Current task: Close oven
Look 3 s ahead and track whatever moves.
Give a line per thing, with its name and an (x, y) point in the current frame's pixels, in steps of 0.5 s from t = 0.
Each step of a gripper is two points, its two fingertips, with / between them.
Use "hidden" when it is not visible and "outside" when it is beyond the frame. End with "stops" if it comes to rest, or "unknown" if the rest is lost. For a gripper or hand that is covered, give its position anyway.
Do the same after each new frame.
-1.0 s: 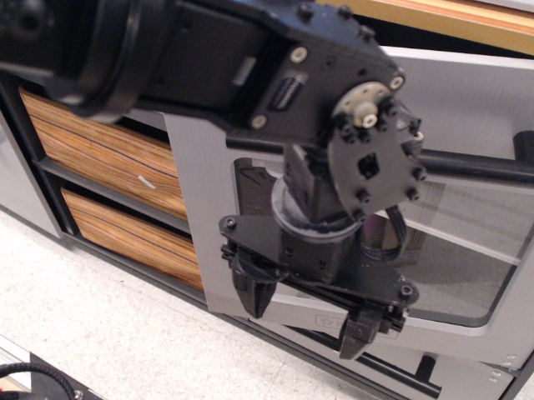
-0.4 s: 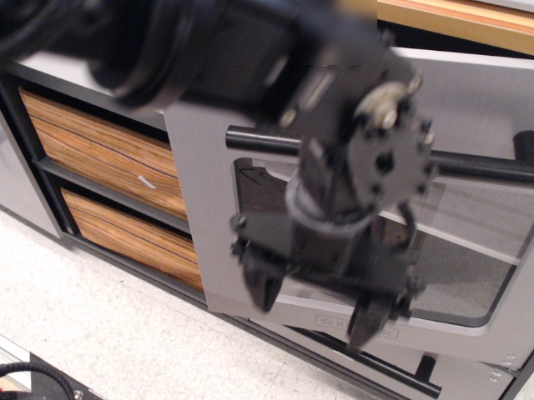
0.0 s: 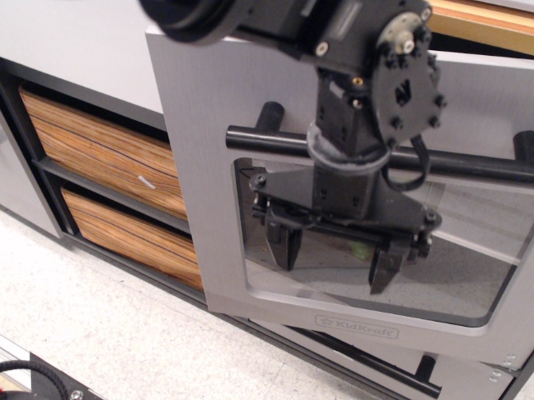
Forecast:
gray oven door with window and black handle: (364, 192) (364, 190) (365, 188) (369, 177) (377, 167) (379, 165) (381, 162)
black robot gripper: (289, 269)/(375, 293) (300, 258)/(382, 278) (304, 232)/(388, 246) (309, 210)/(393, 219) (315, 193)/(397, 198) (312, 187)/(396, 192) (309, 181)/(394, 187)

